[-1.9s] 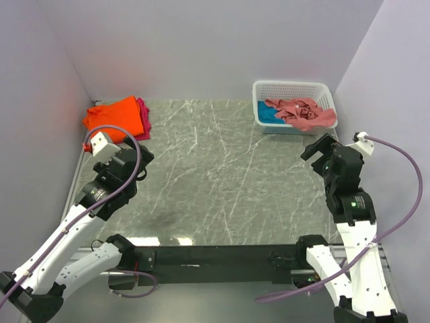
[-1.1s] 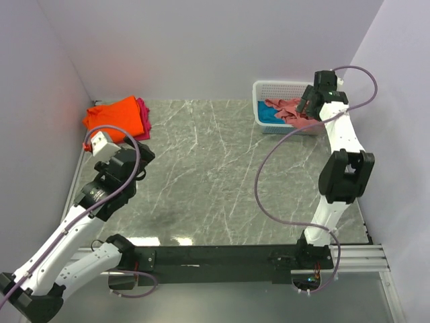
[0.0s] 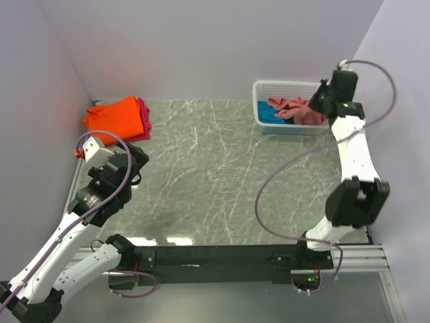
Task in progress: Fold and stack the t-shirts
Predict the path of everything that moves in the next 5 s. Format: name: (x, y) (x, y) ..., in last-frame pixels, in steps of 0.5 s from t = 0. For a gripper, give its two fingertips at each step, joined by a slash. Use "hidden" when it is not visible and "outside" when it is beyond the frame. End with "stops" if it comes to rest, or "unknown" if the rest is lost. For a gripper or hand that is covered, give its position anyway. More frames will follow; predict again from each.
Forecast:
salmon pink t-shirt: (301, 111) (307, 98) (248, 175) (230, 208) (234, 211) (236, 210) (239, 161) (233, 136) (224, 159) (223, 191) (223, 195)
robot's left gripper: (121, 167)/(139, 149) (123, 164)/(141, 146) (120, 168)/(137, 148) (150, 188)/(170, 176) (179, 236)/(198, 232) (187, 244)/(187, 244) (146, 147)/(146, 147) (115, 107)/(115, 107) (107, 98)/(107, 98) (140, 155)/(161, 144) (132, 187)/(150, 172)
robot's right gripper: (310, 102)/(310, 102) (333, 27)/(333, 27) (276, 39)/(276, 39) (298, 153)/(298, 153) (321, 170)/(321, 170) (320, 165)/(320, 165) (341, 128)/(341, 128) (361, 110)/(361, 110) (364, 116)/(364, 116) (307, 154)/(317, 162) (302, 167)/(317, 181)

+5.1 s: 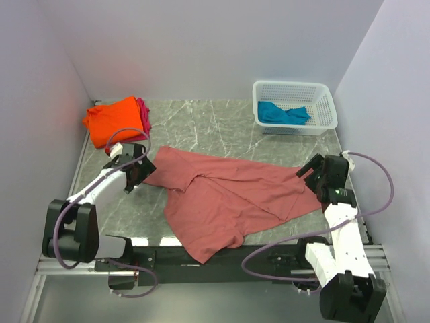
robot's left gripper: (133, 186)/(150, 171) (147, 178)/(153, 172) (150, 178)/(150, 178) (147, 178)/(147, 178) (145, 177)/(145, 177) (143, 177)/(143, 177) stops
robot's right gripper: (300, 171)/(314, 186) (293, 185)/(307, 200) (272, 201)/(288, 213) (274, 213)/(285, 222) (277, 212)/(283, 216) (277, 212)/(284, 217) (274, 213)/(280, 217) (279, 213)/(281, 214) (283, 208)/(283, 208) (278, 212)/(281, 214) (277, 210)/(277, 210)

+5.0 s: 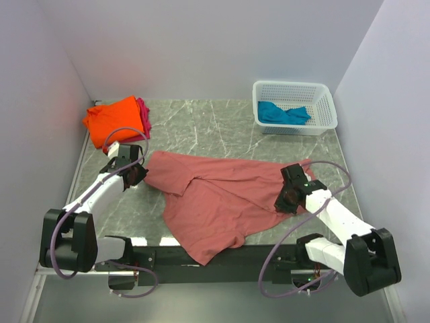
salmon pink t-shirt: (223, 195) (221, 191) (223, 163) (219, 147) (201, 171) (218, 205) (220, 198) (221, 201) (223, 206) stops
robot's left gripper: (142, 176)/(142, 176) (137, 154)/(137, 154) (104, 96)/(104, 96) outside (59, 39)/(59, 39) (151, 125)/(151, 125) (155, 125)/(155, 125) (149, 150)/(149, 150) (144, 181)/(144, 181) (143, 213)/(155, 199) (147, 186)/(164, 169)
robot's right gripper: (277, 210)/(277, 210) (290, 162)/(290, 162) (342, 111)/(342, 111) (398, 115)/(398, 115) (351, 105)/(351, 105) (289, 142)/(289, 142) (286, 139)/(286, 139) (291, 143)/(291, 143) (293, 147)/(293, 147) (290, 164)/(296, 167) (275, 157)/(292, 163)

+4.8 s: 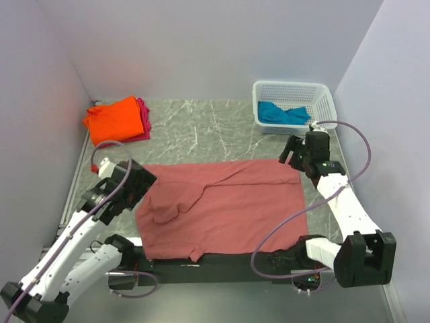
salmon pink t-shirt: (222, 209) (222, 209) (218, 196) (216, 188) stops
robot's left gripper: (139, 196)/(154, 177) (151, 182)/(168, 168) (152, 166)/(168, 153) (156, 150)/(173, 139) (147, 156)/(165, 143) (151, 229)/(170, 212) (152, 240)/(166, 225) (158, 228)/(159, 227) (159, 223)/(159, 222) (160, 220)/(160, 220) (162, 218)/(162, 218)
robot's right gripper: (281, 157)/(299, 164) (267, 166)/(283, 172) (268, 157)/(282, 162) (268, 147)/(282, 152) (273, 145)/(288, 151) (271, 159)/(286, 167) (271, 158)/(286, 166) (271, 170)/(286, 179) (256, 218)/(271, 227) (258, 228)/(273, 237) (262, 231)/(266, 233)

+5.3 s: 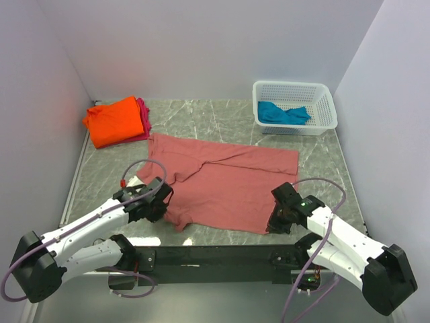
salmon pink t-shirt: (217, 184) (218, 175) (217, 168) stops
robot's left gripper: (163, 212)/(163, 212) (163, 181)/(164, 181) (163, 164)/(163, 164) (160, 152)/(178, 140) (166, 170)/(185, 158) (173, 171)/(191, 160) (177, 165)/(194, 153) (179, 133)/(197, 125) (168, 145)/(188, 136) (174, 139)/(193, 131) (170, 147)/(189, 139)
robot's right gripper: (267, 230)/(267, 230) (264, 206)/(264, 206) (267, 186)/(267, 186) (264, 157)/(281, 162) (254, 178)/(273, 182) (260, 170)/(278, 175) (268, 160)/(287, 166) (274, 171)/(294, 179) (267, 173)/(286, 180) (266, 171)/(285, 177) (263, 162)/(282, 168)

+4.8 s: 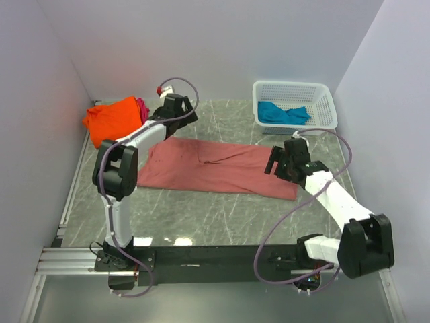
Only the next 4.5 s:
salmon pink t-shirt: (217, 168) (217, 168) (226, 172) (225, 168) (226, 166) (226, 166) (226, 166) (226, 166) stops
robot's left gripper: (176, 125)/(194, 117) (168, 166)/(188, 158) (194, 133)/(212, 127) (212, 121)/(228, 115) (210, 117)/(228, 110) (198, 202)/(219, 201) (204, 227)/(218, 227) (211, 229)/(211, 229) (206, 230)/(206, 230) (203, 232)/(203, 232)
robot's right gripper: (267, 170)/(286, 177) (259, 168)/(278, 173) (221, 222)/(239, 219) (173, 229)/(189, 220) (224, 197)/(243, 198) (256, 197)/(274, 204) (256, 205)/(273, 212) (257, 205)/(273, 214) (258, 211)/(272, 220) (260, 222)/(265, 226)

